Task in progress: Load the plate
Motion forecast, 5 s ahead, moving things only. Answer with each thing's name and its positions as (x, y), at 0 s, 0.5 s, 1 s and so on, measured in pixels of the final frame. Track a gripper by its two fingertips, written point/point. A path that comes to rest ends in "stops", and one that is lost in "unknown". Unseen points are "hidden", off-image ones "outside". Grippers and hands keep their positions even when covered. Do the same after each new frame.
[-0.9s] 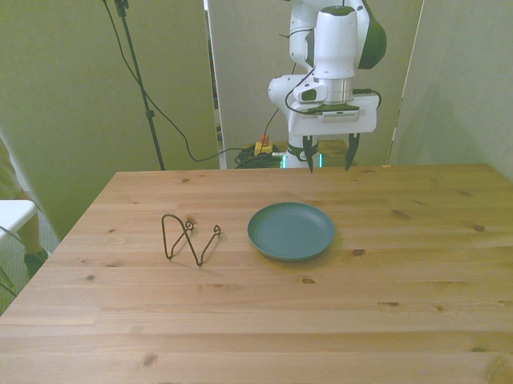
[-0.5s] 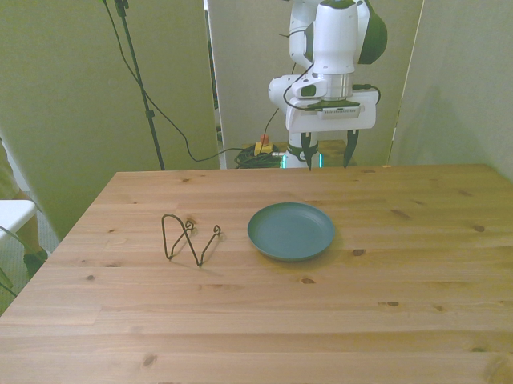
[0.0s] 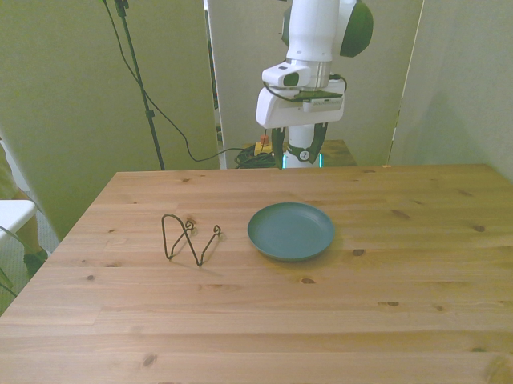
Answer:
teal round plate: (291, 231) (291, 231) (291, 231) (291, 231) (291, 231) (291, 231) (291, 231) (291, 231) (291, 231) (300, 229) (308, 232)
robot gripper: (281, 170)/(312, 163) (276, 187)/(303, 178) (267, 217)/(290, 202) (260, 243)/(282, 222) (260, 258)/(281, 233) (268, 271)/(287, 240) (278, 276)/(294, 244) (283, 276)/(298, 243) (289, 274)/(301, 242) (291, 267)/(299, 245) (298, 255)/(302, 246)

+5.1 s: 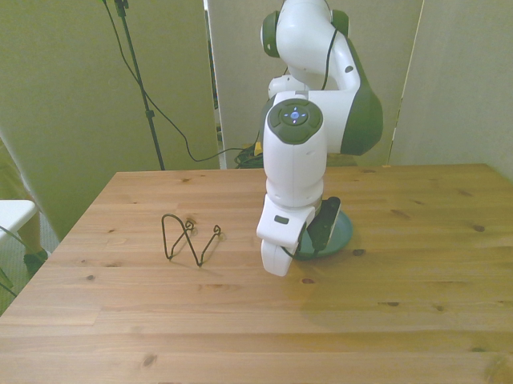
teal round plate: (309, 233) (305, 204) (279, 173) (237, 158) (191, 163) (169, 170) (172, 194) (170, 194) (175, 204) (176, 209) (173, 209)
robot gripper: (300, 253)/(302, 246) (293, 211)/(295, 205) (263, 166)/(266, 161) (215, 141)/(220, 139) (166, 143)/(171, 142) (146, 148)/(151, 147) (152, 177)/(157, 174) (152, 177)/(157, 174) (160, 190)/(164, 187) (165, 198)/(168, 194) (163, 198)/(167, 194)

